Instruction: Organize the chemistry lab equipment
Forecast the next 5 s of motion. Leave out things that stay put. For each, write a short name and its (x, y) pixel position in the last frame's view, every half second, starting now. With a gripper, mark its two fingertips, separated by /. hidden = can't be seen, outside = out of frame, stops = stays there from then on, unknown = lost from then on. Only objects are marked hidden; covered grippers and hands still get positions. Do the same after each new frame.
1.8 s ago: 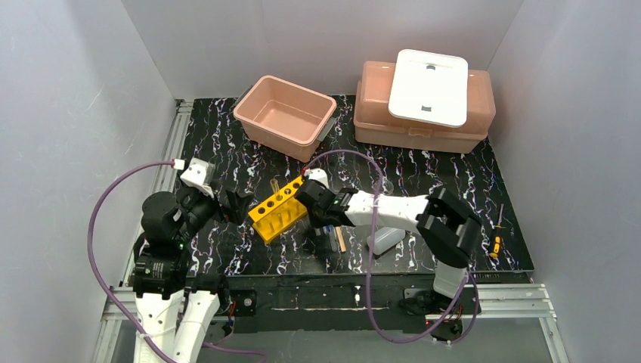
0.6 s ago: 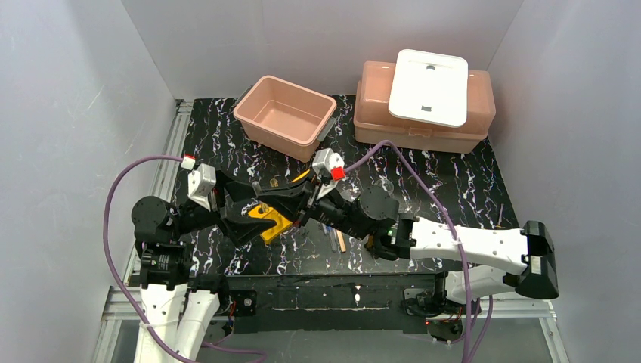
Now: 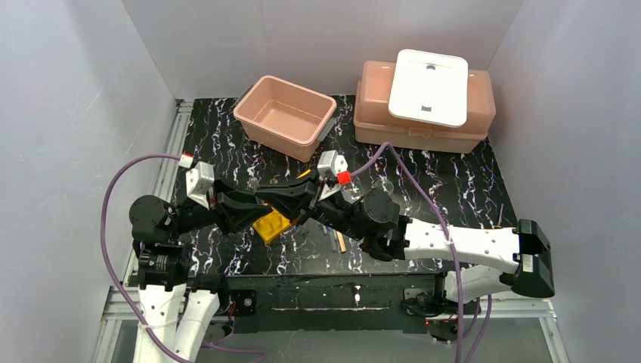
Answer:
glass test tube: (257, 191) (256, 190) (255, 187) (255, 189) (258, 195) (262, 199) (278, 204) (289, 201) (297, 195) stops
robot's left gripper: (270, 201)/(272, 207) (269, 203)/(270, 204) (267, 198)/(267, 200) (267, 201)/(268, 202) (270, 208)/(270, 210) (270, 212)/(271, 214) (270, 211)/(271, 215) (256, 188)/(272, 217) (236, 181)/(261, 204) (232, 190)/(258, 211) (231, 191)/(258, 212)
robot's right gripper: (258, 189)/(258, 188) (258, 189)/(258, 188) (268, 192)/(275, 180) (269, 186)/(272, 161) (264, 206)/(263, 186) (256, 202)/(256, 190) (255, 196)/(255, 192) (281, 193)/(281, 190) (298, 192)/(300, 189) (298, 186)/(300, 183) (297, 181)/(299, 178)

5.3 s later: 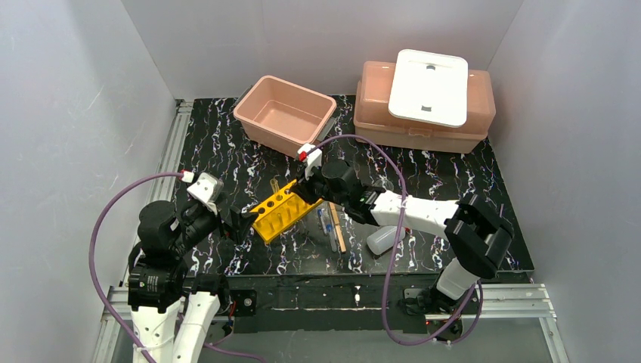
yellow test tube rack: (285, 207) (285, 207) (285, 207) (285, 207) (285, 207) (286, 207) (287, 207) (287, 207) (286, 205) (284, 204) (275, 200)
robot's left gripper: (231, 191)/(258, 211) (231, 191)/(258, 211) (231, 191)/(258, 211) (231, 191)/(258, 211) (230, 190)/(257, 210) (237, 202)/(260, 224) (243, 199)/(262, 220) (251, 201)/(267, 222) (256, 201)/(266, 216) (248, 203)/(254, 211) (236, 202)/(243, 209)
robot's right gripper: (291, 186)/(294, 184) (291, 189)/(294, 186) (291, 190)/(294, 188) (289, 196)/(296, 190) (294, 191)/(306, 180) (329, 171)/(341, 165) (332, 179)/(340, 176) (338, 174)/(345, 171) (347, 173)/(351, 172) stops

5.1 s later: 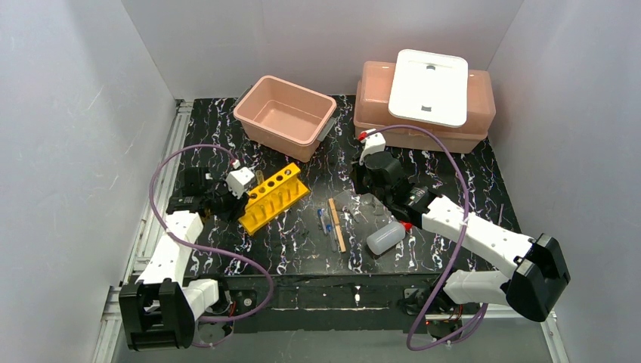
yellow test tube rack: (272, 199) (237, 191) (217, 187) (211, 187) stops
open pink bin: (284, 117) (284, 117) (284, 117) (291, 117) (299, 121) (297, 145) (290, 161) stops
glass test tube: (282, 185) (243, 177) (220, 173) (215, 172) (214, 172) (214, 172) (214, 172) (214, 172) hidden hidden hidden
robot's left gripper: (238, 203)/(245, 210) (205, 202)/(214, 207) (177, 199)/(193, 207) (173, 183)/(200, 194) (173, 170)/(201, 181) (177, 172)/(205, 182) (181, 175)/(208, 186) (186, 175)/(212, 186) (210, 163)/(233, 175) stops
robot's right gripper: (351, 173)/(353, 172) (343, 168)/(350, 167) (306, 133)/(317, 128) (286, 144)/(297, 136) (300, 153)/(301, 152) (304, 177)/(305, 176) (313, 196)/(318, 184) (323, 187)/(337, 172) (331, 221)/(346, 213) (333, 213)/(343, 210) (334, 215)/(341, 213)

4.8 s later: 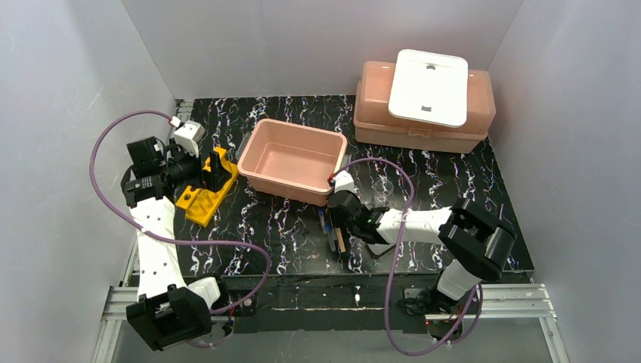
open pink bin: (291, 161) (291, 161) (290, 161) (285, 163) (281, 164) (281, 164) (281, 164) (281, 164) (284, 169) (286, 173) (292, 180)
wooden test tube clamp: (338, 225) (343, 227) (344, 217) (314, 183) (291, 166) (287, 183) (287, 183) (287, 183) (290, 188) (292, 192) (299, 200)
robot's right gripper: (333, 213)/(342, 210) (337, 216)/(342, 215) (333, 206)/(337, 204) (301, 160)/(306, 157) (280, 156)/(284, 153) (284, 149)/(299, 136) (270, 205)/(282, 187) (275, 208)/(284, 191) (278, 200)/(283, 191) (301, 215)/(303, 210) (313, 231)/(318, 213)

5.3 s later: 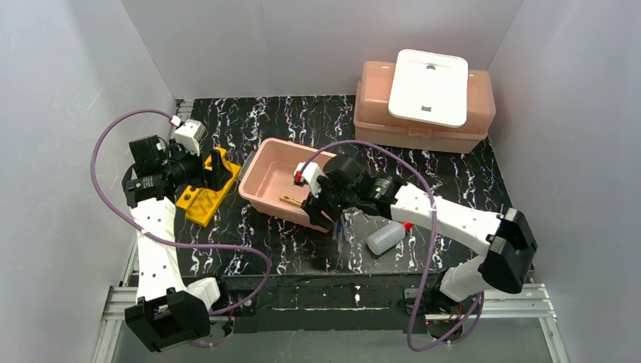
wash bottle with red nozzle: (389, 236) (389, 236) (389, 236) (390, 241) (393, 240) (358, 212) (308, 176) (297, 176) (307, 194) stops
robot's right gripper: (310, 222)/(319, 203) (370, 208)/(398, 208) (384, 229)/(412, 241) (379, 231)/(404, 244) (391, 235)/(400, 240) (381, 190)/(392, 195) (291, 153)/(302, 154) (278, 179)/(295, 180) (289, 169)/(310, 169) (392, 171)/(409, 176) (392, 189)/(406, 194)

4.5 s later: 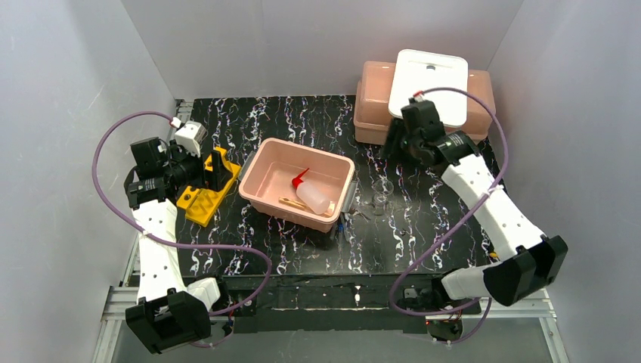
clear glass beaker: (381, 194) (381, 194) (382, 193) (383, 193) (384, 184) (369, 163) (340, 169) (327, 181) (330, 183) (334, 185) (335, 185)
robot's right gripper: (380, 153)/(398, 158) (393, 190)/(407, 195) (389, 191)/(400, 195) (393, 192)/(395, 193) (396, 183)/(396, 183) (380, 156)/(381, 157) (338, 159)/(339, 159) (332, 169)/(333, 169) (331, 176)/(340, 174) (324, 161)/(341, 158) (355, 176)/(370, 175)

